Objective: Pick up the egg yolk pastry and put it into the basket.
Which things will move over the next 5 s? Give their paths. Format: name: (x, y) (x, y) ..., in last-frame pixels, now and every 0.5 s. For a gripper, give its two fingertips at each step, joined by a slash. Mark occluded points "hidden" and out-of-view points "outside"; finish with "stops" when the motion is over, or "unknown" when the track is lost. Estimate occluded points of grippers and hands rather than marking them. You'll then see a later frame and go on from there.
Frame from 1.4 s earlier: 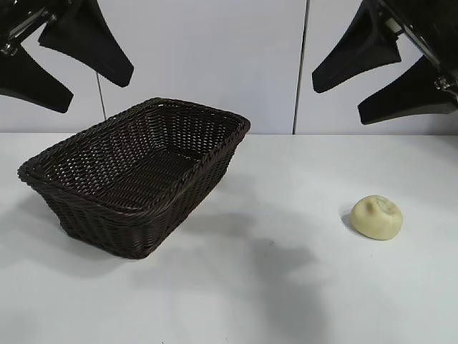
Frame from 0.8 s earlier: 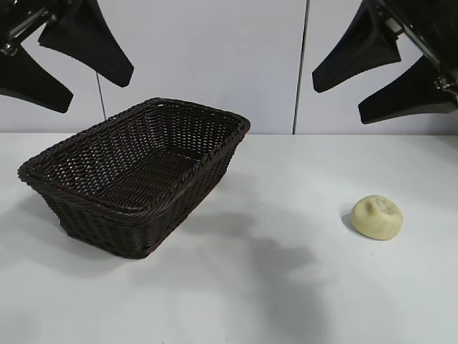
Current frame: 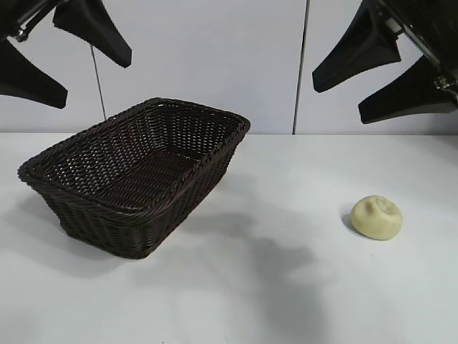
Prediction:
dark brown wicker basket: (135, 176) (135, 176) (135, 176) (135, 176) (151, 178) (181, 164) (206, 173) (206, 193) (198, 194) (196, 199) (196, 199)
left gripper: (63, 106)/(128, 65) (59, 156)/(122, 110) (54, 206)/(115, 155) (62, 235)/(109, 193) (76, 218)/(96, 200) (88, 186)/(99, 178) (92, 176)/(106, 172) (95, 179)/(109, 178) (89, 179)/(103, 180) (58, 146)/(111, 135) (8, 122)/(46, 113)

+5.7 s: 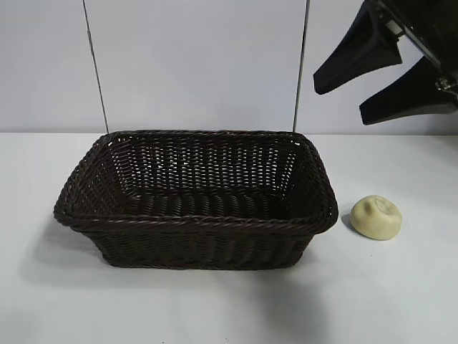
right gripper: (316, 91)/(363, 122) (318, 95)/(364, 125) (318, 95)/(364, 125) (318, 96)/(364, 125) (319, 96)/(366, 127) (334, 104)/(385, 136) (401, 120)/(457, 144) (398, 127)/(452, 154) (374, 186)/(424, 213) (350, 188)/(398, 212) (347, 194)/(395, 215)

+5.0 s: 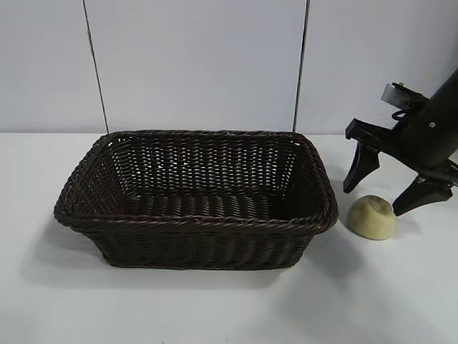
pale yellow egg yolk pastry: (373, 217) (375, 217) (381, 186) (376, 125) (277, 122) (200, 129) (201, 189) (203, 204) stops
right gripper: (346, 192)/(395, 214) (362, 212)/(396, 224) (375, 185)/(395, 184) (369, 125)/(390, 123) (272, 122)/(292, 120) (195, 130)/(215, 128) (191, 190)/(215, 189) (172, 194)/(227, 200) (195, 153)/(257, 160) (275, 143)/(339, 143) (372, 131)/(427, 131)

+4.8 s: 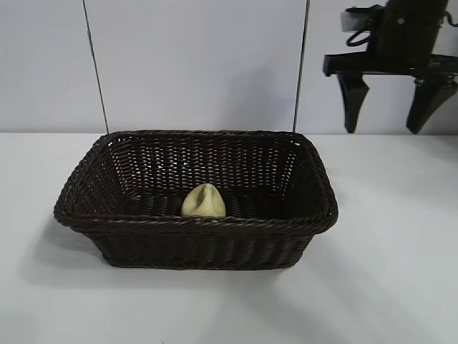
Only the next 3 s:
right gripper: (351, 133)/(414, 133) (418, 127)/(456, 128) outside outside outside outside outside

